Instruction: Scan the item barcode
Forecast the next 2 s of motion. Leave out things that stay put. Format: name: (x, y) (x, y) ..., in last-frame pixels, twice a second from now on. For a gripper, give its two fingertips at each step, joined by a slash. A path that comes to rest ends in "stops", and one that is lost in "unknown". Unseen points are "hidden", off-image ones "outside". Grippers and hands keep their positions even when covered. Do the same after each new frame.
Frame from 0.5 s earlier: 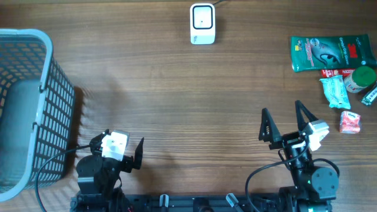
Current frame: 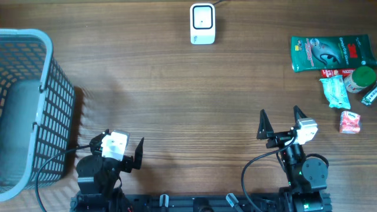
left gripper: (108, 130)/(143, 137) (109, 117)/(146, 127) (109, 108)/(147, 118) (104, 109)/(142, 115) (100, 110)/(136, 112)

